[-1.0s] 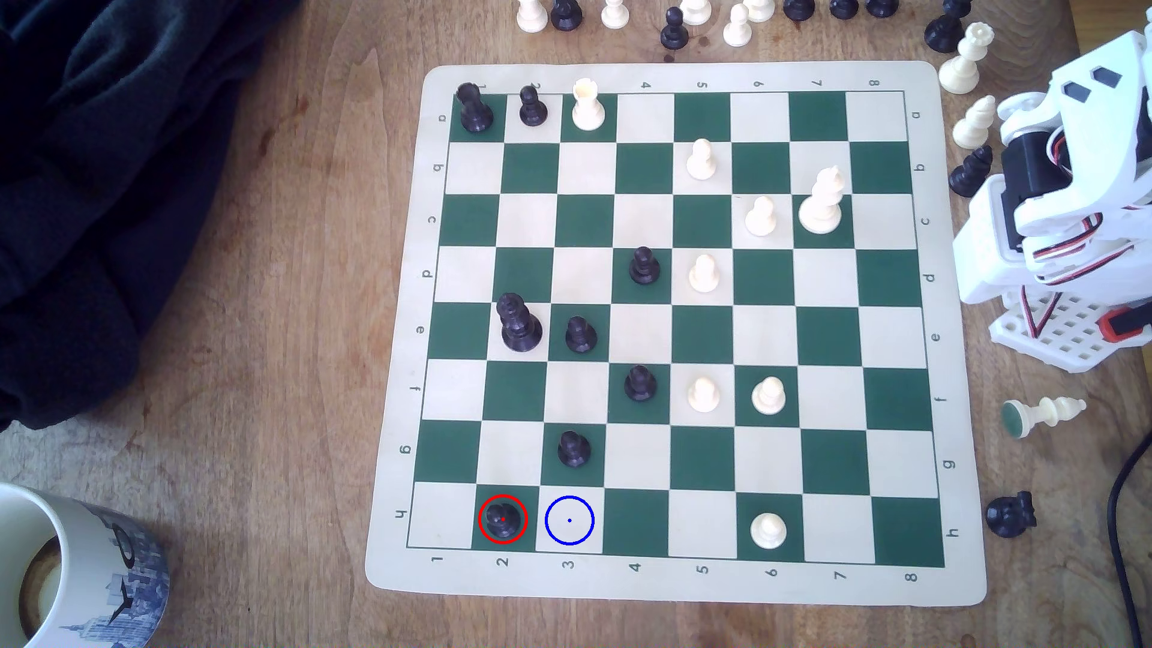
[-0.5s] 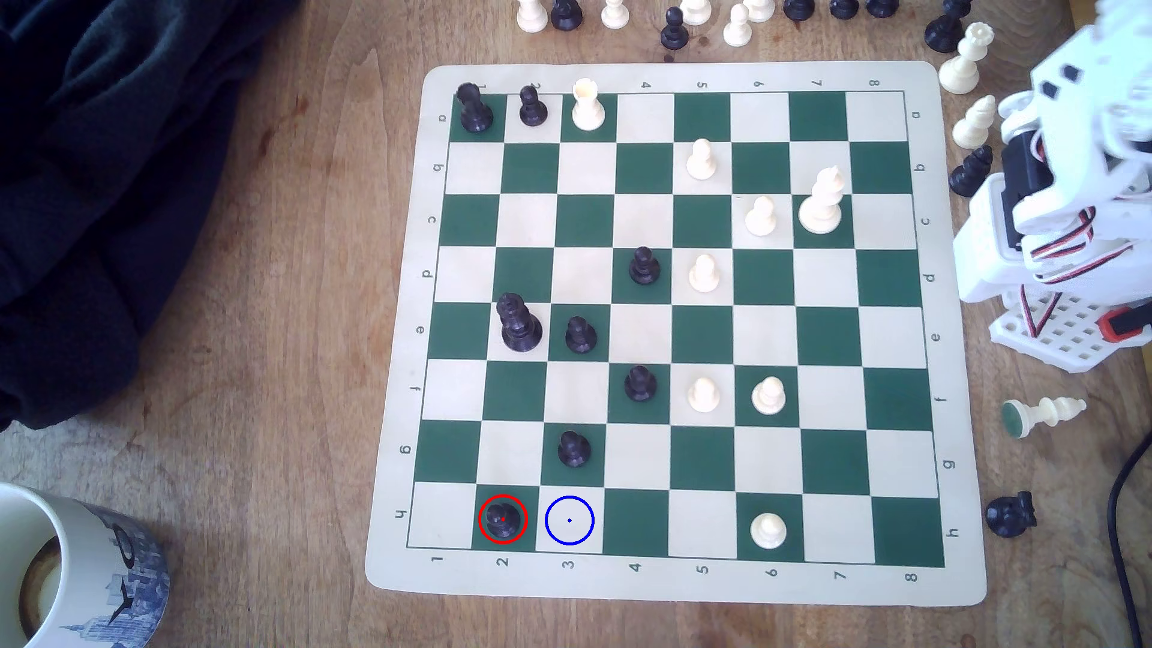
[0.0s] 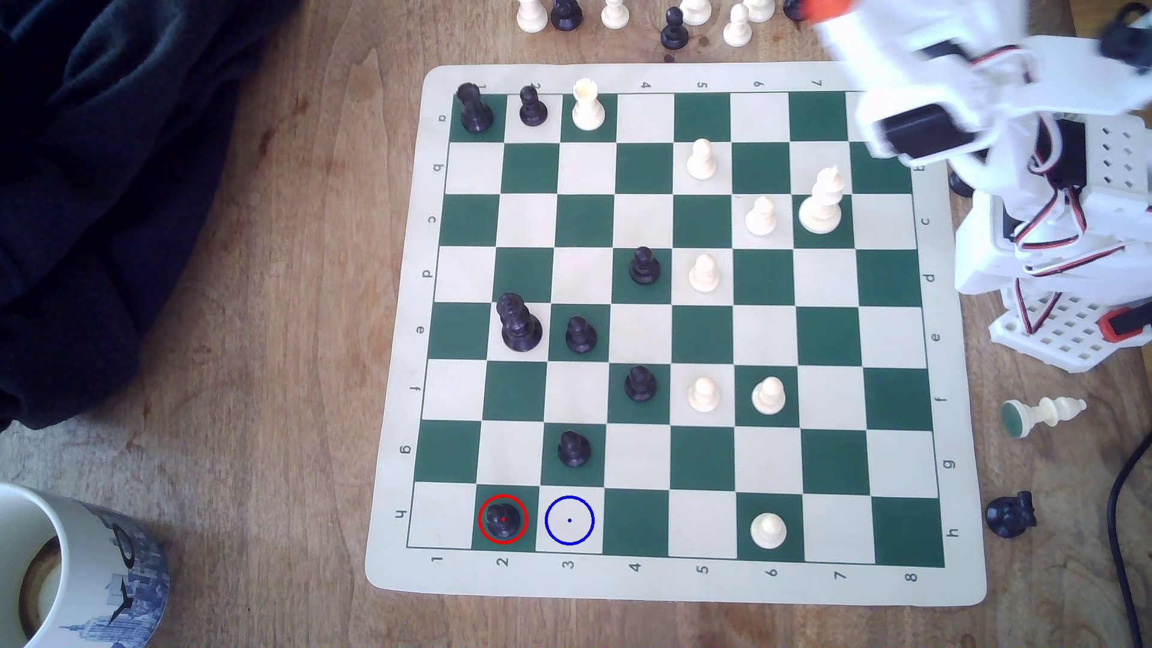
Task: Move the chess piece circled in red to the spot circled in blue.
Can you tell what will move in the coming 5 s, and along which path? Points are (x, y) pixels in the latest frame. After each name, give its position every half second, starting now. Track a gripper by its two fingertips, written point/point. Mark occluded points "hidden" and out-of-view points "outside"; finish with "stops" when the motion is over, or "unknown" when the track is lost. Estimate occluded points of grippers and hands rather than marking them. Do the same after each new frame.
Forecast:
gripper: outside (657, 149)/(657, 149) (607, 287)/(607, 287) (611, 383)/(609, 383) (553, 461)/(539, 466) (544, 496)/(516, 504) (531, 495)/(500, 503) (507, 508)/(473, 515) (506, 510)/(477, 517) (510, 518)/(496, 521) (496, 520)/(486, 523)

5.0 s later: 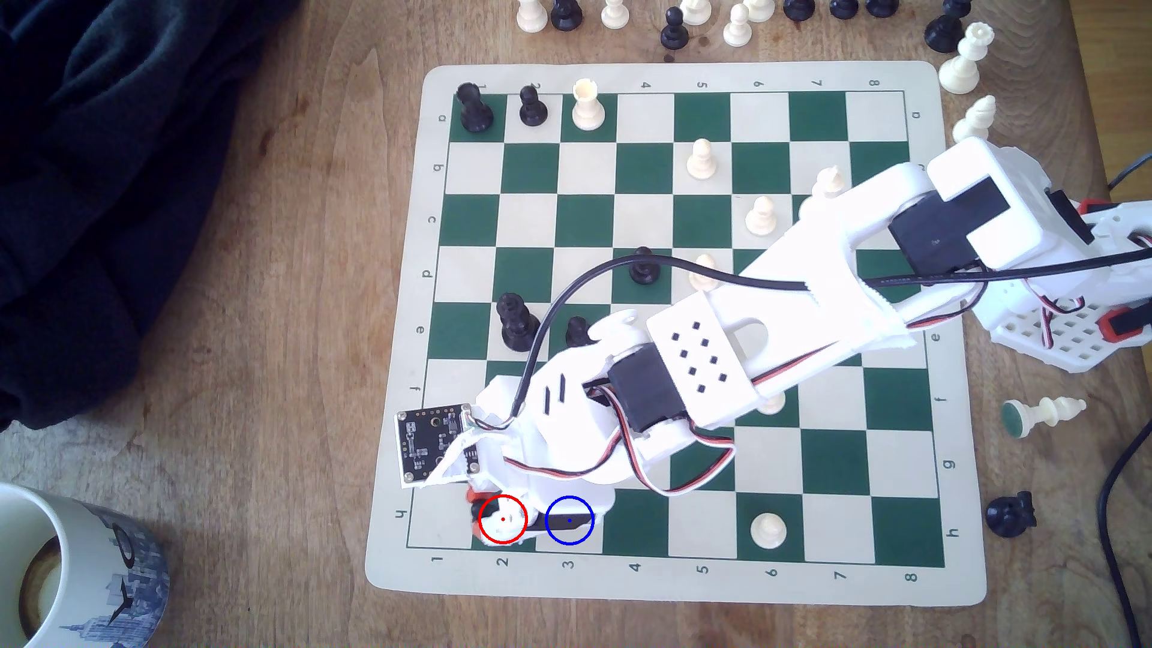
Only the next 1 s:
black chess pawn: (490, 511) (542, 509) (566, 511)
gripper: (496, 520)/(486, 523) (550, 522)/(540, 525) (574, 519)/(564, 522)

